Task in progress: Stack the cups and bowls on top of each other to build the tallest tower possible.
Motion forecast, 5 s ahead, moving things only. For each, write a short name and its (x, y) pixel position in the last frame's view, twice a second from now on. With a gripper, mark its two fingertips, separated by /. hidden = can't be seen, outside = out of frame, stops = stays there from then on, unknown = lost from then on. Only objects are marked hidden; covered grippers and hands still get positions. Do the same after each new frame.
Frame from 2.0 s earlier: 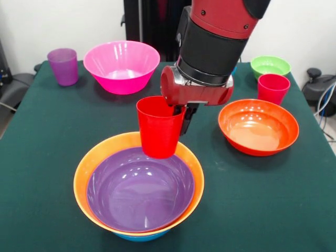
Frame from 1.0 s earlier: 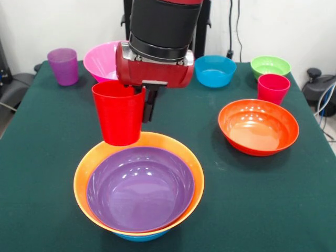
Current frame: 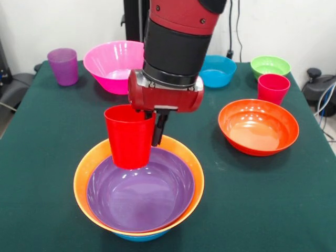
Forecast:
red cup: (130, 137) (138, 146) (145, 150) (147, 155) (144, 156) (142, 155) (142, 158) (143, 161) (143, 163) stops
gripper: (153, 143)/(153, 143) (160, 152)/(160, 152) (166, 155)/(166, 155) (165, 161)/(165, 161) (162, 162)/(162, 162) (159, 161)/(159, 161) (158, 161)/(158, 161) (160, 166)/(160, 166) (160, 167)/(160, 167) (160, 169)/(160, 169) (161, 171)/(161, 171)

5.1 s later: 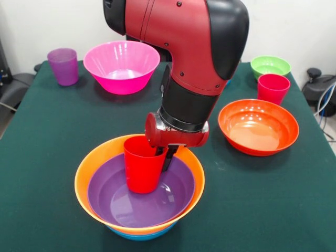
red cup: (144, 164) (144, 165) (144, 165) (144, 165) (144, 165) (144, 165) (146, 165) (146, 165) (147, 165) (149, 166) (154, 166)
gripper: (161, 171)/(161, 171) (161, 171)/(161, 171) (161, 171)/(161, 171) (161, 171)/(161, 171) (161, 171)/(161, 171) (161, 171)/(161, 171) (162, 171)/(162, 171) (163, 171)/(163, 171) (164, 171)/(164, 171) (165, 172)/(165, 172) (172, 172)/(172, 172)

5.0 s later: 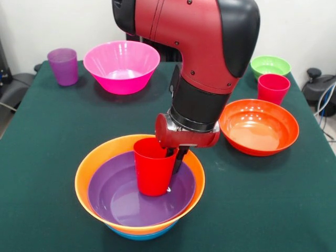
red cup: (154, 166) (155, 167) (156, 170) (156, 171) (156, 172) (156, 172) (157, 174) (157, 174) (158, 171) (161, 163) (160, 159)
gripper: (172, 172)/(172, 172) (173, 172)/(173, 172) (173, 176)/(173, 176) (174, 178)/(174, 178) (174, 178)/(174, 178) (174, 179)/(174, 179) (174, 181)/(174, 181) (174, 181)/(174, 181) (175, 179)/(175, 179) (180, 169)/(180, 169) (180, 166)/(180, 166)

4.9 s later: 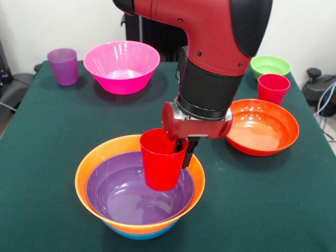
red cup: (163, 159) (147, 160) (147, 164) (152, 167) (153, 167) (153, 165) (151, 166) (150, 169) (146, 172) (144, 174) (144, 174)
gripper: (182, 166)/(182, 166) (167, 168)/(167, 168) (165, 171)/(165, 171) (171, 173)/(171, 173) (172, 173)/(172, 173) (172, 171)/(172, 171) (170, 172)/(170, 172) (168, 175)/(168, 175) (166, 179)/(166, 179) stops

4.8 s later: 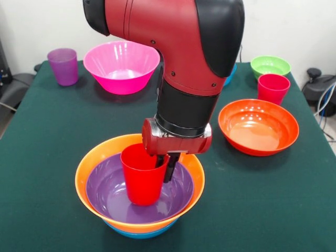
red cup: (144, 174) (143, 175) (133, 175) (127, 175) (129, 176) (131, 176) (131, 176) (132, 177) stops
gripper: (164, 181)/(164, 181) (164, 181)/(164, 181) (156, 181)/(156, 181) (146, 181)/(146, 181) (149, 182)/(149, 182) (151, 182)/(151, 182) (151, 182)/(151, 182) (152, 182)/(152, 182) stops

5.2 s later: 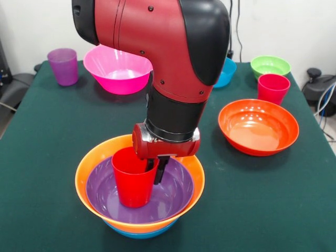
red cup: (135, 177) (135, 177) (137, 178) (138, 179) (136, 180) (129, 182) (129, 182) (129, 182) (129, 182) (132, 182) (135, 182)
gripper: (155, 182)/(155, 182) (155, 182)/(155, 182) (157, 183)/(157, 183) (157, 184)/(157, 184) (157, 185)/(157, 185) (169, 186)/(147, 188) (169, 186)/(147, 188) (169, 186)/(147, 188) (170, 186)/(148, 188) (174, 183)/(152, 185) (176, 181)/(153, 183)

